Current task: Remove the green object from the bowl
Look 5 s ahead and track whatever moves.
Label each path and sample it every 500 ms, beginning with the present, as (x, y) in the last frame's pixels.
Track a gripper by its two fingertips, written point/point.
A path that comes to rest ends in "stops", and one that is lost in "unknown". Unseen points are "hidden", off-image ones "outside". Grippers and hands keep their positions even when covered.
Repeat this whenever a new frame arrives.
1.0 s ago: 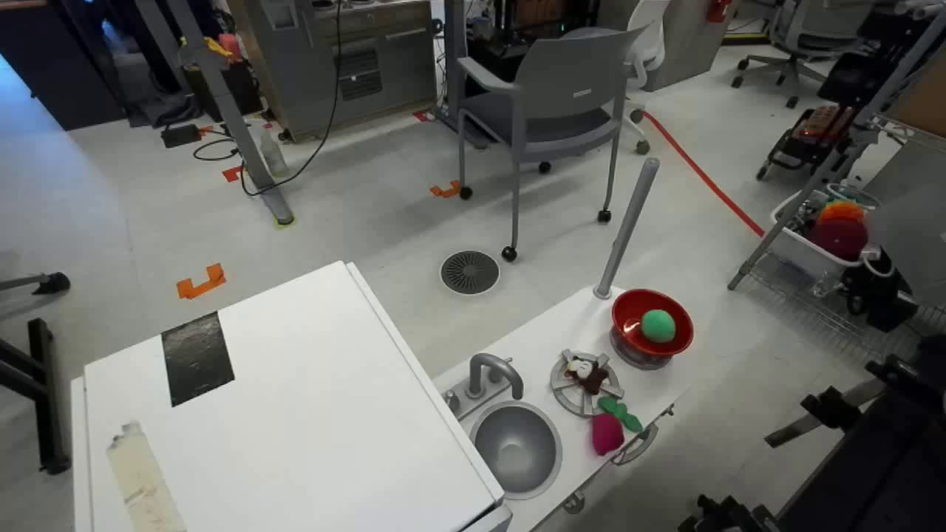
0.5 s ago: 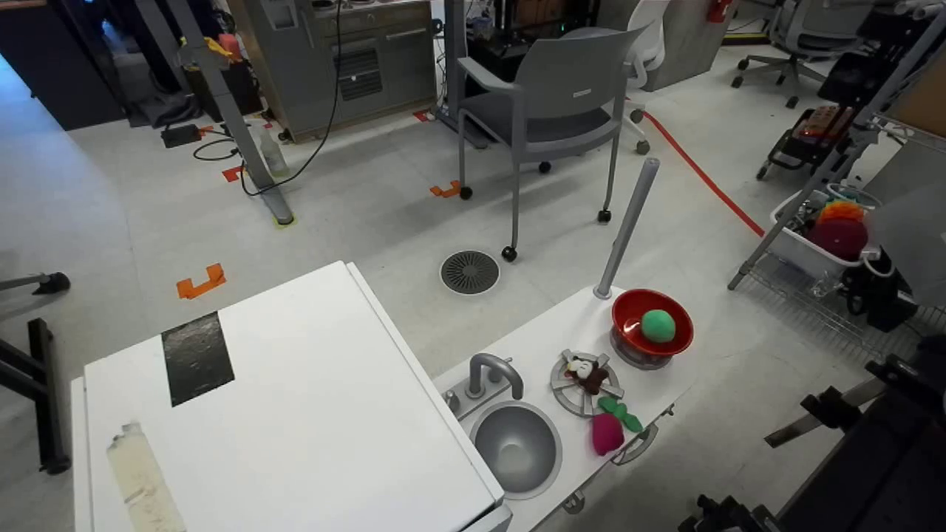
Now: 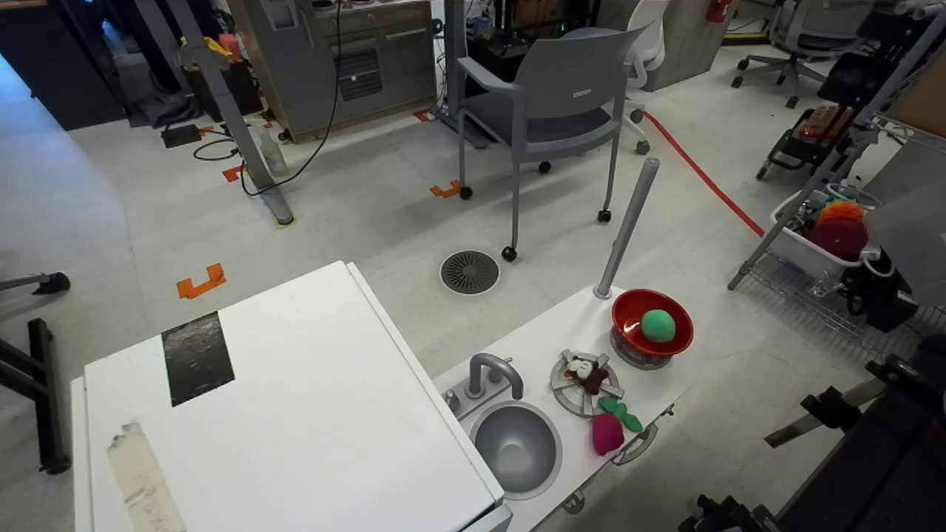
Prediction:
gripper: outside outside (869, 256)/(817, 288) (780, 283)/(728, 298) (731, 300)/(683, 306) (707, 315)/(661, 320) (683, 320)/(639, 325) (671, 329)/(649, 333) (678, 335)/(671, 336) (665, 312)/(659, 313) (659, 302)/(653, 303)

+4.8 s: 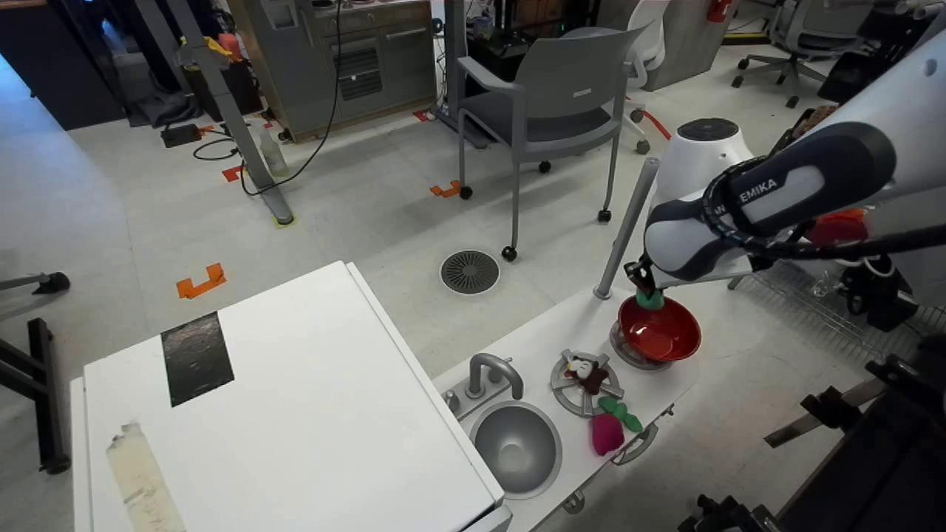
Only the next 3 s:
green plush ball: (649, 296) (661, 333) (684, 392) (667, 394) (651, 395) (643, 396) (641, 395)
gripper: (656, 295)/(650, 296) (669, 330)/(663, 331) (692, 391)/(686, 393) (684, 400)/(678, 402) (655, 392)/(650, 394) (656, 386)/(635, 396) (669, 384)/(629, 404)

